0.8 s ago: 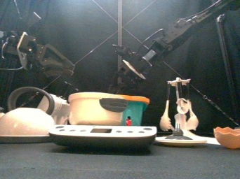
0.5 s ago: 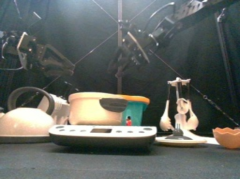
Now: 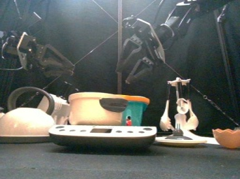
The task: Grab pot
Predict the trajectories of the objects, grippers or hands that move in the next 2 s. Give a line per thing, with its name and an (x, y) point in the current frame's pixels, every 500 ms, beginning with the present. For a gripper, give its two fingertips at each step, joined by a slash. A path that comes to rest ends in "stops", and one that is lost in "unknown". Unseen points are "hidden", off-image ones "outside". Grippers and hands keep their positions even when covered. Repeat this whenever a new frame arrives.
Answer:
cream pot with gray handles: (97, 109) (97, 109) (101, 108) (105, 107) (109, 106)
robot's right gripper: (118, 64)/(129, 77) (113, 88)/(126, 97) (112, 103)/(124, 108) (115, 105)/(121, 108) (116, 93)/(119, 96)

